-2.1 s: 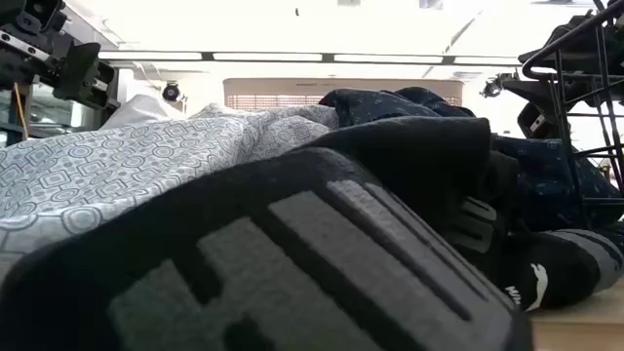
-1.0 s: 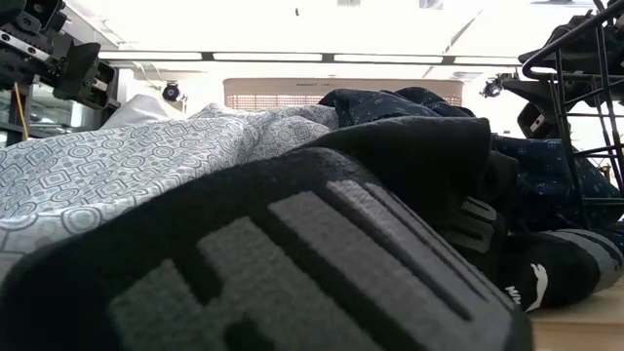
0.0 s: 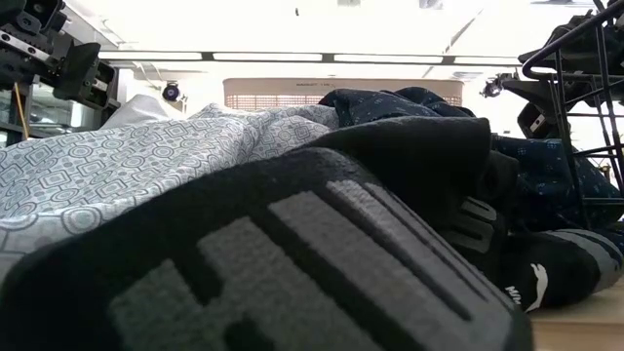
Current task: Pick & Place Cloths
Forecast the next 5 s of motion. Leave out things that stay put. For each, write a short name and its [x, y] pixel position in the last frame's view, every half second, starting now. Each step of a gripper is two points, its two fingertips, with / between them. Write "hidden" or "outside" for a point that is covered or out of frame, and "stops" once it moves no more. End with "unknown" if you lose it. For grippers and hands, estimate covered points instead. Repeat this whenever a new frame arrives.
robot's right gripper: [518, 66]/[505, 87] [518, 66]/[505, 87] [518, 66]/[505, 87] [518, 66]/[505, 87] [518, 66]/[505, 87] [505, 65]/[496, 83] [481, 76]/[466, 89] [454, 85]/[427, 93] [419, 139]/[399, 144] [420, 163]/[410, 169] [414, 151]/[414, 152]

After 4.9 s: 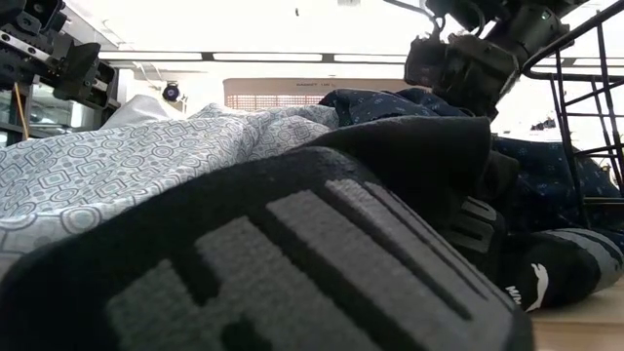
navy patterned shirt: [468, 162] [448, 136] [436, 114] [436, 96] [435, 78] [419, 55] [411, 64] [396, 73] [359, 89] [330, 104] [336, 118]
robot's right gripper: [415, 160]/[415, 162] [393, 72]/[393, 74] outside outside outside outside outside outside outside outside [322, 34]/[322, 34]

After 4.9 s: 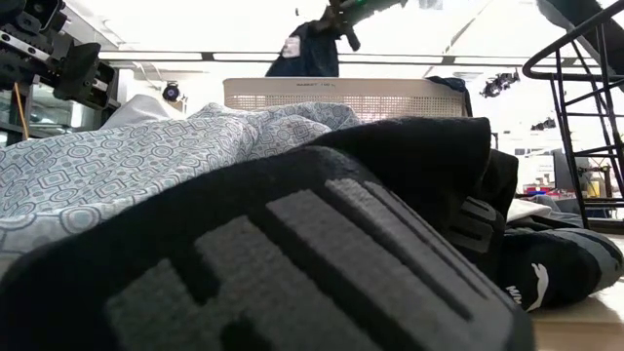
navy patterned shirt: [330, 115] [361, 129] [366, 135] [367, 140] [368, 145] stops
robot's right gripper: [311, 30]/[311, 31] [381, 67]/[381, 68] [382, 86]/[382, 87] [371, 126]/[372, 126] [376, 112]/[385, 117] [412, 79]/[428, 84] [437, 94]/[454, 95] [433, 101]/[451, 103] [431, 104]/[449, 106] [434, 104]/[444, 106] [439, 105]/[440, 105]

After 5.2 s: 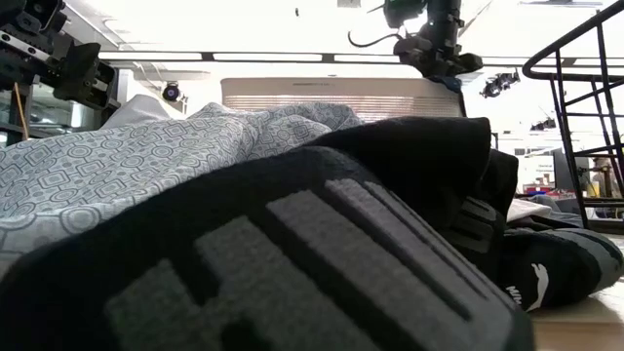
navy patterned shirt: [367, 148] [358, 147] [353, 145] [346, 148] [339, 160] [336, 167] stops
beige laundry basket: [340, 144] [331, 144] stops
robot's left gripper: [96, 40]/outside [96, 40]/outside [96, 40]/outside [96, 40]/outside [96, 40]/outside [96, 40]/outside [104, 42]/outside [126, 5]/outside [144, 4]/outside outside outside
robot's right gripper: [433, 104]/[433, 104] [434, 97]/[434, 97] [403, 68]/[403, 68] [358, 71]/[358, 71] [347, 137]/[347, 137] [347, 161]/[347, 161] [348, 114]/[358, 124] [369, 51]/[381, 72] outside/[419, 8] outside/[439, 22] outside/[444, 0]

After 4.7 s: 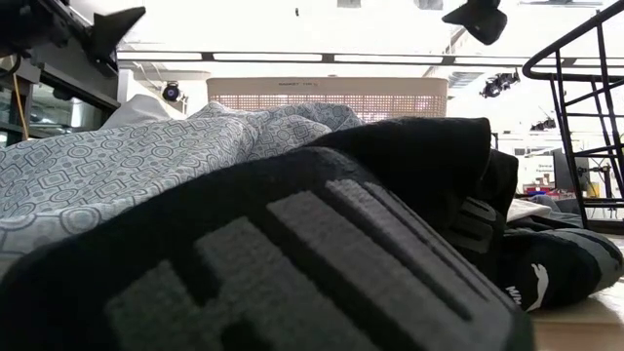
robot's left gripper: outside outside outside [264, 15]/outside [240, 39]/outside [200, 53]/outside [187, 89]/[172, 58] [211, 91]/[206, 85] [208, 152]/[214, 151] [199, 192]/[211, 188] [194, 193]/[197, 192]
robot's right gripper: outside/[445, 19] outside/[445, 3] outside/[479, 23] outside/[490, 41] stops

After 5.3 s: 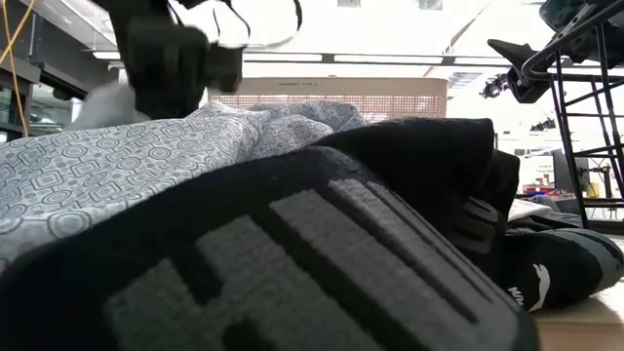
white patterned shirt: [154, 167] [167, 119] [185, 70] [270, 13] [291, 10] [331, 57] [321, 85] [318, 109] [316, 130] [316, 136] [316, 142]
robot's left gripper: [200, 158]/[201, 157] outside outside outside outside outside outside [334, 38]/[335, 37] [330, 93]/[331, 92] [305, 130]/[306, 130] [301, 139]/[308, 137]

